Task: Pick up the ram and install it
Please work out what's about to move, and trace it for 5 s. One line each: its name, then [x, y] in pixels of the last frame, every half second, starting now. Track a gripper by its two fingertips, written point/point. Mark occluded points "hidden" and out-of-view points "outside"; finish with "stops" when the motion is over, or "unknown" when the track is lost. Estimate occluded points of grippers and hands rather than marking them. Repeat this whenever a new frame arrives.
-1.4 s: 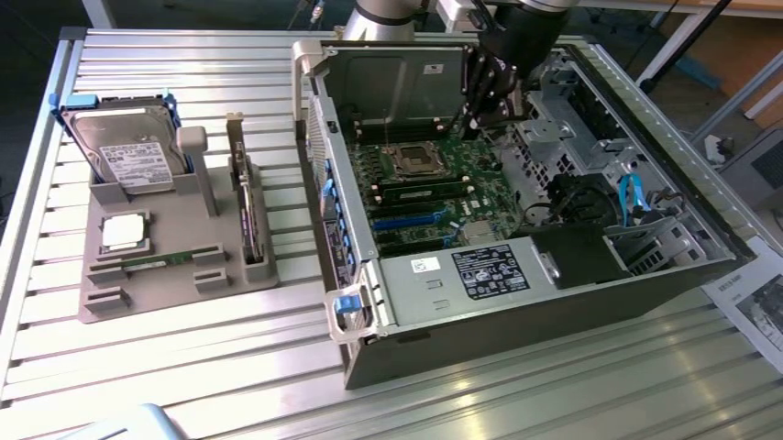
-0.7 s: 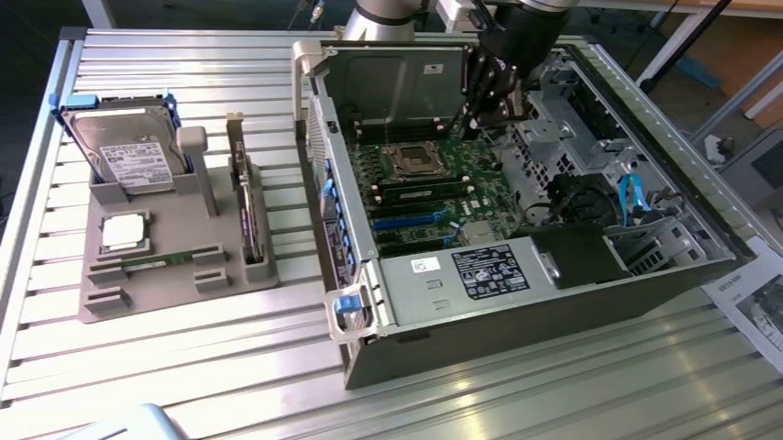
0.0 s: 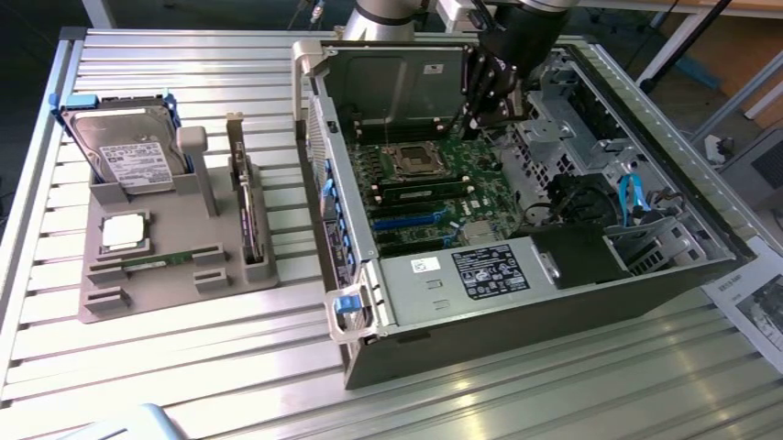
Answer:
black robot gripper: [464, 138]/[471, 141] [467, 137]/[474, 140] [470, 137]/[477, 139] [473, 137]/[481, 139] [478, 137]/[485, 139] [481, 137]/[489, 139] stops

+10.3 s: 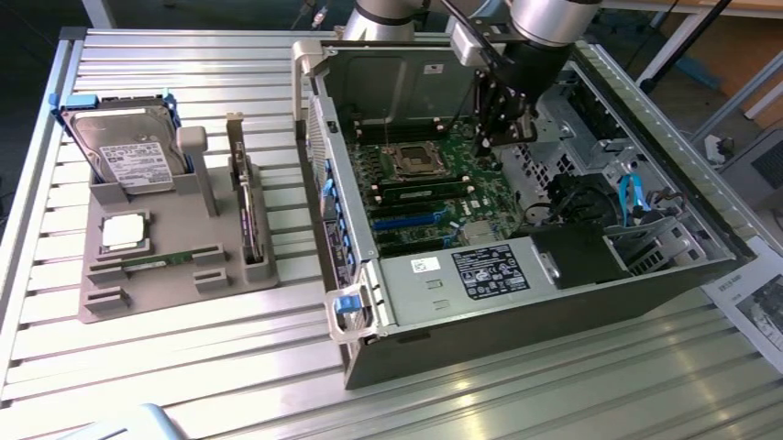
black robot gripper: [476, 155]/[483, 158] [474, 158]/[482, 161] [473, 162]/[480, 164] [471, 165]/[478, 167] [470, 168]/[477, 171] [468, 171]/[476, 174] [468, 173]/[476, 175] stops

